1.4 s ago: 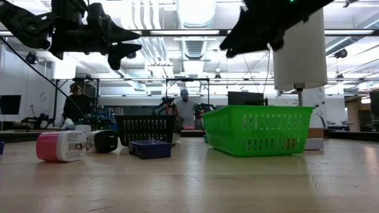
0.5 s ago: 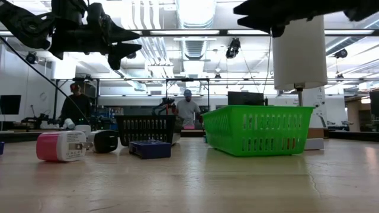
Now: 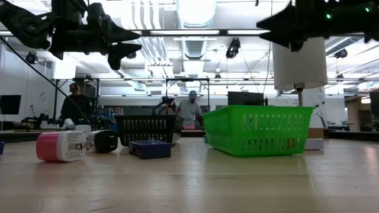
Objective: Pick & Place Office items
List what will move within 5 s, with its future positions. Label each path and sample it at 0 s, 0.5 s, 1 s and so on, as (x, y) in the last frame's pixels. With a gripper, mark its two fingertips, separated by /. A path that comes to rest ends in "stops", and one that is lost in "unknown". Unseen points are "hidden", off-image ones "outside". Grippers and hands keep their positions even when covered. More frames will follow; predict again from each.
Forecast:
robot's left gripper: (143, 47)/(140, 37) (143, 47)/(140, 37) (143, 47)/(140, 37) (143, 47)/(140, 37) (143, 47)/(140, 37) (143, 47)/(140, 37) (142, 52)/(140, 41) (136, 77)/(138, 66) (98, 82)/(110, 73) (78, 96)/(97, 92) (74, 115)/(94, 112)
robot's right gripper: (254, 26)/(257, 36) (274, 35)/(276, 46) (284, 43)/(285, 54) (295, 49)/(297, 61) stops

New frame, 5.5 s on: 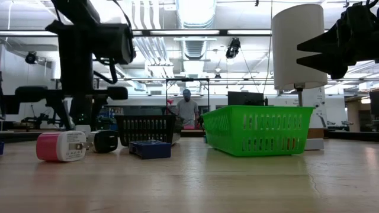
white charger block: (83, 135) (80, 135) (83, 132) (98, 113) (138, 77) (173, 52) (203, 58) (229, 78) (248, 106) (261, 122) hidden
robot's left gripper: (72, 134)/(91, 133) (75, 142)/(88, 140) (79, 140)/(92, 139) (93, 122)/(105, 119) (144, 80)/(151, 76) (181, 54)/(184, 48) (212, 61)/(212, 55) (238, 80)/(239, 75) (241, 94)/(243, 87) (235, 77)/(238, 68) (194, 68)/(197, 60)

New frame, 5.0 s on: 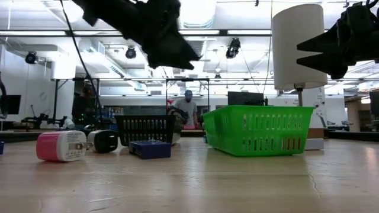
black and white charger: (103, 141) (103, 141) (103, 141) (103, 141) (104, 141) (106, 140) (109, 141) (110, 141) (110, 140) (114, 116) (136, 74)
robot's left gripper: (194, 68)/(197, 60) (142, 97)/(144, 91) (112, 95)/(103, 91) (110, 109)/(98, 108) (103, 118)/(84, 116) (105, 136)/(87, 138) (115, 139)/(101, 141) (115, 146)/(103, 149) (115, 147)/(107, 149) (117, 128)/(108, 128) (137, 76)/(132, 71)

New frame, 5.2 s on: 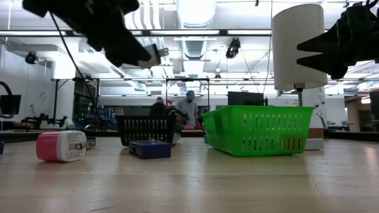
black and white charger: (149, 56) (194, 70) (222, 85) (235, 98) hidden hidden hidden hidden hidden hidden hidden
robot's left gripper: (152, 65)/(149, 59) (193, 77)/(194, 73) (229, 97)/(232, 96) (233, 104)/(237, 101) (226, 101)/(231, 97) (174, 75)/(180, 68) (96, 88)/(109, 78) (78, 95)/(92, 85) (117, 83)/(120, 72) (113, 98)/(103, 91) (89, 90)/(58, 81)

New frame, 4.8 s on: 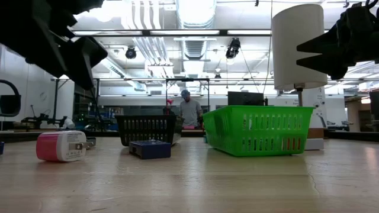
pink and white charger: (62, 146) (62, 146) (62, 146) (62, 146) (63, 146) (63, 146) (70, 129) (129, 91) (167, 77) (192, 81) (214, 103)
robot's left gripper: (91, 87)/(62, 74) (87, 92)/(55, 84) (83, 105)/(50, 98) (76, 137)/(37, 138) (77, 148)/(45, 151) (75, 150)/(50, 153) (82, 135)/(58, 135) (136, 97)/(123, 96) (176, 82)/(168, 80) (196, 86)/(188, 84) (218, 110)/(212, 111)

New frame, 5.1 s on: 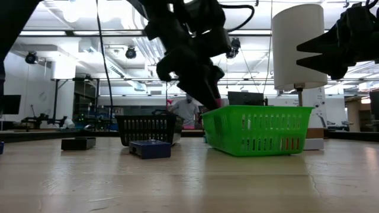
robot's left gripper: (221, 110)/(215, 111) (222, 106)/(214, 107) (224, 100)/(216, 101) (213, 81)/(205, 78) (191, 47)/(183, 40) (179, 64)/(171, 56) (166, 72)/(169, 65) (116, 86)/(124, 82) (66, 81)/(79, 77) outside/(17, 78) (24, 72)/(32, 66)

